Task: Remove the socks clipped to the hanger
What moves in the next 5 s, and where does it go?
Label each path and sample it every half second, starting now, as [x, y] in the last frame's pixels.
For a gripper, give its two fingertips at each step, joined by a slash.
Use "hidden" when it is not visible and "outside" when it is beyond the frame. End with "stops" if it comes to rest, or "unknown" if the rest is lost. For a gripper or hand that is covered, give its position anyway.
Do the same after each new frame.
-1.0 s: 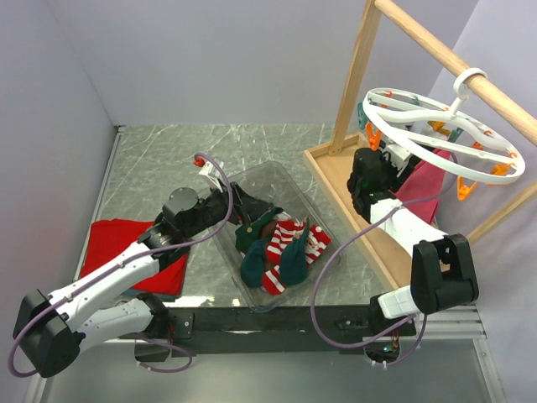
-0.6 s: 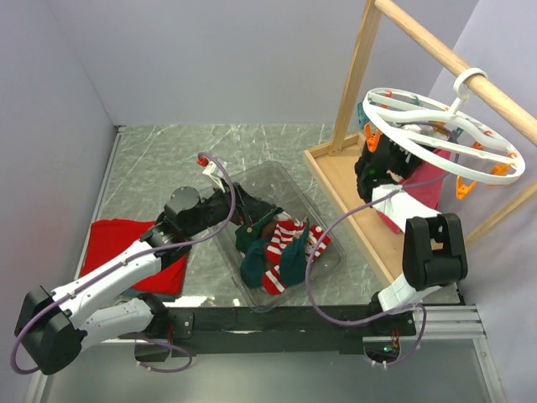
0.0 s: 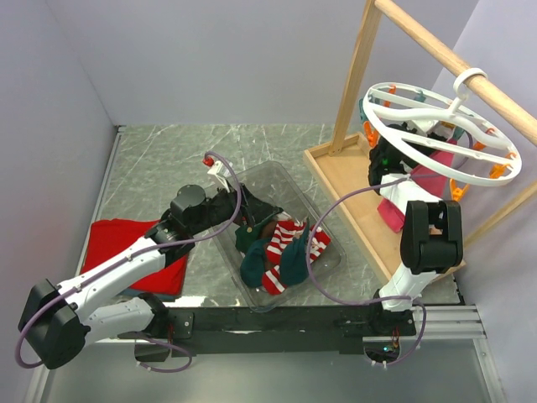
green dotted sock with white cuff: [412, 149] [395, 157] [365, 173] [357, 188] [366, 193] [369, 197] [369, 199] [369, 201] [370, 202] [370, 202] [367, 206]
white round clip hanger: [441, 134] [444, 136] [446, 134] [450, 129] [451, 127] [453, 123] [454, 122] [454, 122] [454, 122] [454, 120] [449, 122]
pink sock: [417, 186] [415, 191] [415, 196] [413, 210] [411, 206] stops
robot's left gripper: [263, 203]/[278, 207] [264, 203]/[279, 207] [274, 206]/[286, 211] [314, 180]/[324, 186] [361, 154]/[366, 159] [384, 154]/[384, 152] [392, 150]/[392, 145] [401, 159]/[400, 151] [409, 165]/[408, 158] [411, 162]/[410, 155] [411, 159]/[411, 156]
robot's right gripper: [428, 140]/[431, 143] [400, 148]/[400, 148] [367, 167]/[367, 167] [356, 184]/[356, 184] [363, 190]/[363, 190] [365, 196]/[365, 196] [364, 200]/[364, 200] stops

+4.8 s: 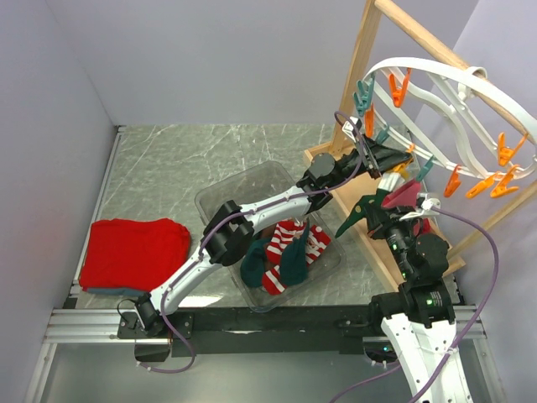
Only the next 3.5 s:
green dotted sock with white cuff: [369, 202] [363, 214] [358, 222] [350, 228] [319, 237] [293, 245] [273, 248] [262, 248]
white round clip hanger: [453, 119] [441, 128] [442, 135] stops
pink sock: [407, 210] [409, 200] [414, 188] [417, 183] stops
robot's left gripper: [412, 160]/[411, 157] [411, 160]/[410, 157] [391, 179]/[396, 170] [344, 200]/[354, 197] [284, 210]/[299, 214] [250, 232]/[267, 235] [238, 238]/[254, 240] [237, 239]/[251, 240]
robot's right gripper: [365, 202]/[365, 202] [363, 207]/[363, 207] [360, 212]/[360, 212] [353, 216]/[353, 216] [315, 229]/[315, 229] [271, 240]/[287, 237] [294, 227]/[313, 228] [314, 235]/[330, 242]

